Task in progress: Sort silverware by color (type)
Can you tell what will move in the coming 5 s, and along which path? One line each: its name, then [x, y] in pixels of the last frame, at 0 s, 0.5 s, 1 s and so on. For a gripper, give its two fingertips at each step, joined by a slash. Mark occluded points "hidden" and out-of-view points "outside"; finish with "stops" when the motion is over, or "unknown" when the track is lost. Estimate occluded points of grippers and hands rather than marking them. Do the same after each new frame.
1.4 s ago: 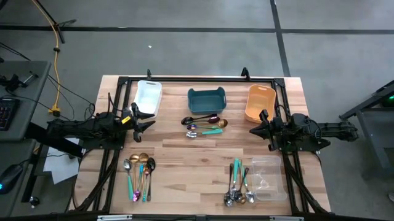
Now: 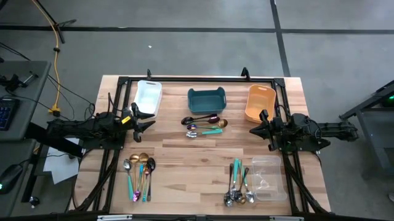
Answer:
robot's right gripper: [249, 131]/[249, 131] [249, 131]/[249, 131] [249, 131]/[249, 131] [249, 131]/[249, 131] [249, 131]/[249, 131] [249, 131]/[249, 131] [249, 131]/[249, 131] [249, 131]/[249, 131] [249, 131]/[249, 131] [249, 131]/[249, 131] [248, 124]/[248, 123]

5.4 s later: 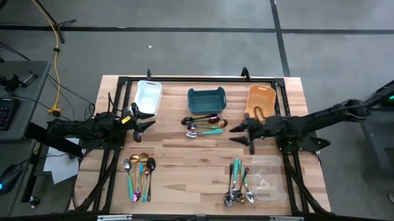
silver spoon with teal handle: [204, 133] [204, 133] [204, 133] [204, 133] [207, 140] [213, 145] [218, 136] [222, 125] [232, 104] [252, 90] [259, 103]
robot's right gripper: [229, 139]/[228, 132] [209, 137]/[209, 127] [206, 137]/[206, 129] [209, 137]/[209, 132] [210, 141]/[210, 139] [220, 151]/[219, 149] [221, 136]/[221, 134] [221, 131]/[221, 129] [231, 107]/[232, 106] [252, 93]/[253, 92] [260, 106]/[262, 105]

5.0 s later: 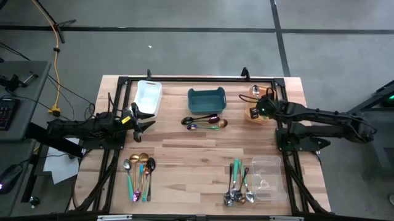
robot's left gripper: [154, 116]/[155, 121] [154, 116]/[155, 121] [154, 116]/[155, 121] [154, 116]/[155, 121] [154, 116]/[155, 121] [154, 116]/[155, 121] [154, 116]/[155, 121] [154, 116]/[155, 121] [152, 111]/[153, 116] [153, 113]/[153, 118] [162, 145]/[162, 151]
robot's right gripper: [260, 106]/[262, 105] [261, 108]/[263, 108] [256, 112]/[261, 111] [239, 100]/[243, 97] [222, 122]/[223, 117] [217, 135]/[216, 128] [215, 140]/[214, 132] [215, 142]/[213, 134] stops

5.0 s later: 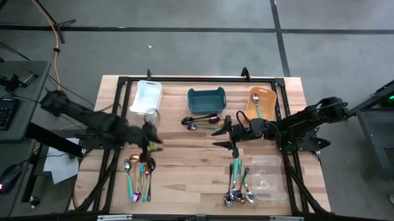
gold spoon: [134, 170] [134, 170] [134, 170] [134, 170] [135, 170] [137, 167] [152, 150] [175, 138] [185, 133] [161, 88] [151, 90]
silver spoon with teal handle: [129, 179] [129, 179] [129, 179] [129, 179] [129, 179] [124, 179] stops
robot's left gripper: [162, 145]/[162, 151] [136, 171]/[140, 176] [132, 166]/[137, 169] [134, 167]/[139, 170] [134, 166]/[138, 168] [133, 163]/[134, 164] [156, 146]/[156, 146] [179, 135]/[180, 135] [187, 133]/[187, 134] [166, 82]/[166, 82] [148, 84]/[148, 84]

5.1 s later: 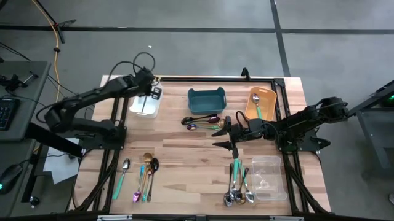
gold spoon: [150, 93] [148, 99] stops
robot's left gripper: [148, 88]/[149, 88] [150, 97]/[150, 97] [148, 90]/[151, 92] [157, 98]/[161, 101] [167, 124]/[167, 129] [167, 124]/[167, 130] stops
robot's right gripper: [212, 144]/[211, 137] [212, 144]/[211, 137] [212, 144]/[211, 137] [212, 144]/[211, 137] [212, 144]/[211, 137] [209, 150]/[209, 143] [232, 176]/[232, 168] [240, 185]/[235, 179] [239, 183]/[234, 177] [237, 179]/[231, 175] [239, 179]/[233, 174]

